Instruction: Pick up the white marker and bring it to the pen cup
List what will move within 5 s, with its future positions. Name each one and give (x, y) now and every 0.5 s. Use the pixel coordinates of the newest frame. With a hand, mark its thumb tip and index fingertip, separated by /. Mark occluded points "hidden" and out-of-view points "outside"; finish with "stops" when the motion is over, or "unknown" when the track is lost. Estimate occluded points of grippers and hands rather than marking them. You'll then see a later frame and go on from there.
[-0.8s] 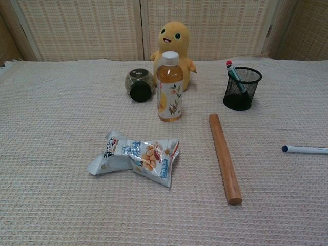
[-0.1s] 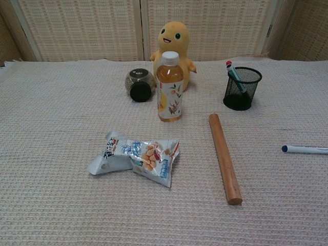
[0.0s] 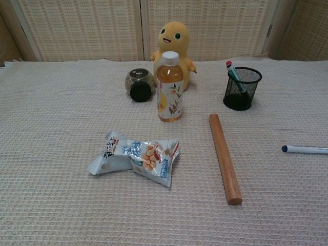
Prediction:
white marker with blue cap: (315, 150) (315, 150) (315, 150) (315, 150) (315, 150) (315, 150) (314, 150) (314, 150) (315, 149) (315, 144) (297, 122)
five-fingered robot hand: outside outside outside outside (313, 150)/(300, 144) (307, 148)/(294, 139) (299, 151)/(288, 140) (297, 153)/(289, 143) (298, 152)/(292, 142) (298, 145)/(293, 136) (289, 119)/(284, 109)

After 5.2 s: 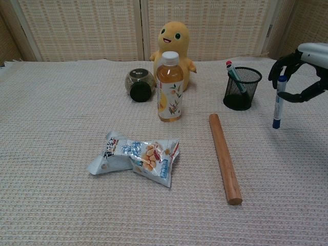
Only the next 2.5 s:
white marker with blue cap: (279, 102) (262, 40) (261, 43) (250, 70) (253, 82) (253, 82)
five-fingered robot hand: (279, 94)/(276, 87) (264, 29)/(262, 22) (261, 33)/(259, 27) (255, 51)/(248, 43) (256, 48)/(246, 18) outside

